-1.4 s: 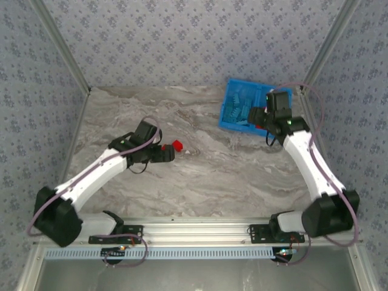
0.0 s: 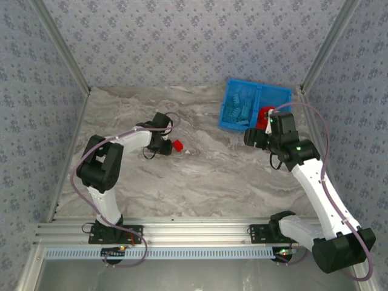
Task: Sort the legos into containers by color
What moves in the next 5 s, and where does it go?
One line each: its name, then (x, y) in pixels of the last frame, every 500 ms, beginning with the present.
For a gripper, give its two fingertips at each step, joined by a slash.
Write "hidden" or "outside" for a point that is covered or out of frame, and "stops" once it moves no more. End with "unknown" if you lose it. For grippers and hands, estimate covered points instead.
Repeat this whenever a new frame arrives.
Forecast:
red lego brick: hidden (224, 112) (264, 116) (266, 118) stops
robot's left gripper: (162, 150)/(167, 151) (219, 114)/(224, 116) (260, 109)/(265, 113) (257, 92)/(273, 102) (248, 89)/(266, 99) (168, 115)/(189, 122) (128, 157)/(152, 158) (122, 166)/(146, 165) (129, 162)/(152, 161) (148, 150)/(165, 156) (154, 148)/(169, 159)
robot's right gripper: (249, 135)/(269, 138) (267, 133)/(286, 143) (281, 148)/(299, 163) (277, 156)/(295, 170) (274, 155)/(292, 169) (221, 147)/(242, 149) (175, 151)/(192, 143) (175, 147)/(181, 143) (182, 131)/(188, 128) (250, 106)/(257, 105) (274, 110)/(281, 111)

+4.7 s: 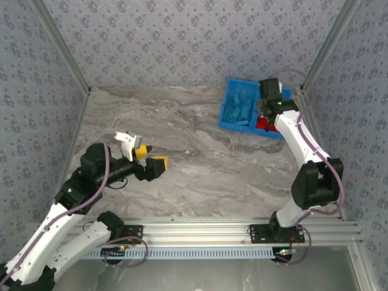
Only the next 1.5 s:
robot's left gripper: (152, 148)/(168, 158) (153, 149)/(168, 159) (135, 141)/(157, 142) (108, 139)/(131, 137)
robot's right gripper: (267, 108)/(274, 109) (273, 113)/(281, 115) (273, 111)/(283, 114) (265, 137)/(283, 141)

